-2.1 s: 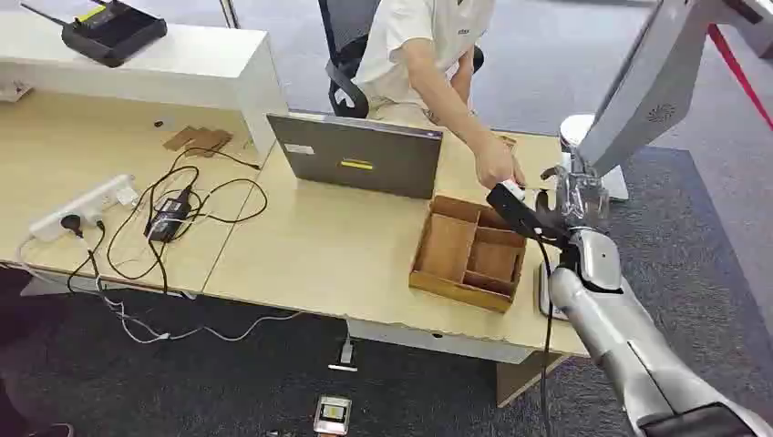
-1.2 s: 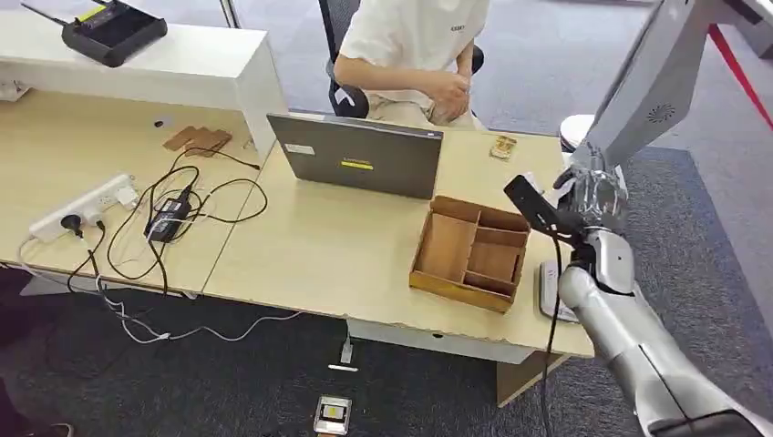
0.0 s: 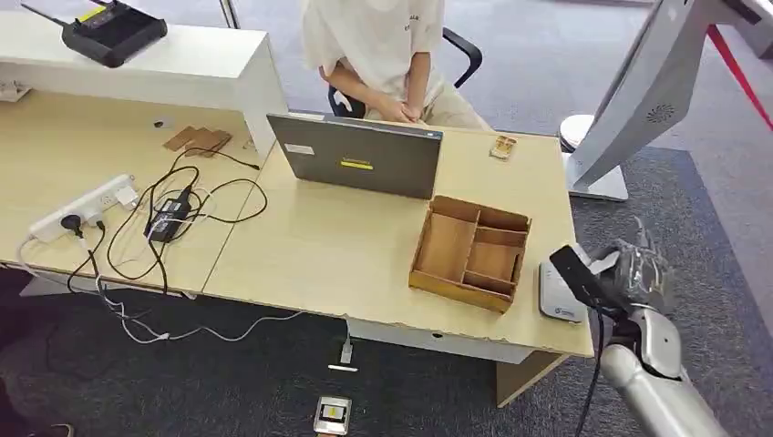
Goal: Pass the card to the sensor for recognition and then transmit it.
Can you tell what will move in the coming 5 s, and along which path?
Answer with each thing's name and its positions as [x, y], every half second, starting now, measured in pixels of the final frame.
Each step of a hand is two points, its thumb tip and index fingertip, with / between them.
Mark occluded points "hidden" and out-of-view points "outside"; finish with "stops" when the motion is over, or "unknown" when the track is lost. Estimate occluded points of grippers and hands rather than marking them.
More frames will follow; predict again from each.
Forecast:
white ID card: [586, 262] [570, 270] [559, 276] [557, 276] [571, 259] [607, 180] [567, 133] [523, 123] [515, 131] [492, 124] [468, 129]
robot hand: [595, 270]/[592, 264] [580, 275]/[579, 267] [571, 286]/[568, 279] [568, 291]/[566, 284] [585, 269]/[580, 261] [622, 187]/[617, 176] [586, 140]/[579, 126] [539, 128]/[533, 116] [541, 132]/[535, 110] [534, 133]/[548, 91] [496, 192]/[534, 136]
human hand on the right: [408, 111]/[409, 121] [408, 106]/[409, 117] [403, 105]/[403, 116] [402, 106]/[402, 116] [418, 109]/[418, 120] [493, 120]/[491, 142] [521, 126]/[518, 151] [514, 121]/[528, 124] [512, 128]/[527, 136] [488, 120]/[491, 132] [460, 127]/[463, 138]

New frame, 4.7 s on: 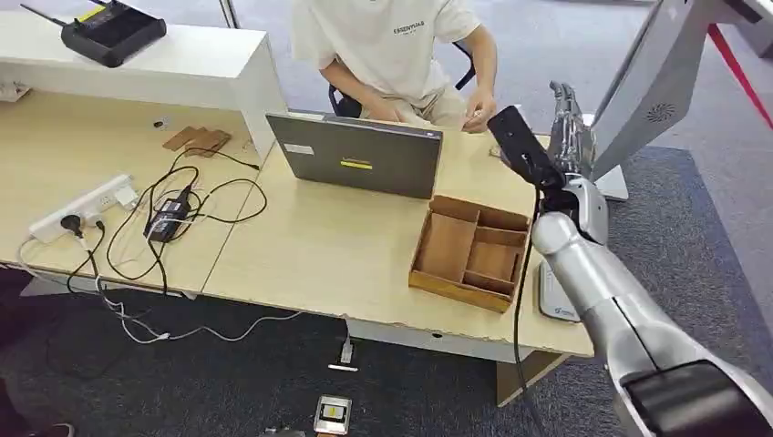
white ID card: [477, 118] [463, 136] [460, 140] stops
robot hand: [527, 135]/[552, 85] [476, 229]/[522, 170] [466, 263]/[506, 203] [469, 278]/[490, 226] [481, 291]/[508, 232] [495, 297]/[525, 238] [498, 303]/[524, 247] [485, 309]/[506, 253] [480, 312]/[502, 255] [485, 313]/[510, 257] [486, 313]/[511, 257]
human hand on the right: [471, 113]/[466, 127] [453, 135]/[460, 146] [448, 128]/[458, 134] stops

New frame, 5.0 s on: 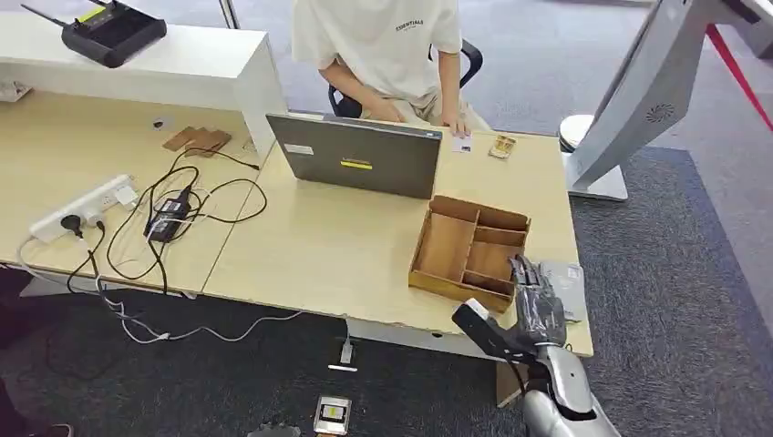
gold patterned card: hidden hidden hidden hidden hidden [489, 268] [527, 196] [531, 130] [521, 126] [511, 134] [504, 141]
robot hand: [486, 313]/[511, 257] [477, 313]/[499, 254] [475, 312]/[495, 254] [482, 302]/[490, 270] [488, 296]/[486, 283] [494, 282]/[489, 269] [540, 204]/[529, 196] [546, 134]/[533, 127] [535, 132]/[523, 115] [530, 140]/[541, 86] [567, 113]/[596, 28]
human hand on the right: [448, 126]/[458, 135] [448, 126]/[458, 135] [448, 126]/[458, 135] [448, 126]/[458, 135] [448, 126]/[458, 135] [452, 113]/[464, 125] [479, 140]/[486, 152] [502, 132]/[521, 126] [504, 132]/[525, 123] [502, 133]/[520, 134] [498, 133]/[514, 144]

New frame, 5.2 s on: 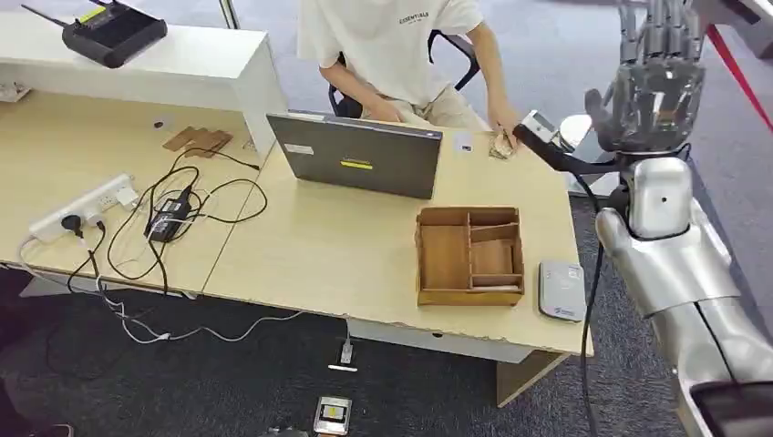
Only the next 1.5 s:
gold patterned card: [502, 144] [501, 143] [506, 137] [508, 128]
robot hand: [592, 93]/[623, 2] [748, 123]/[771, 48] outside outside
human hand on the right: [496, 133]/[512, 147] [489, 136]/[511, 149] [494, 133]/[517, 142] [500, 118]/[523, 129]

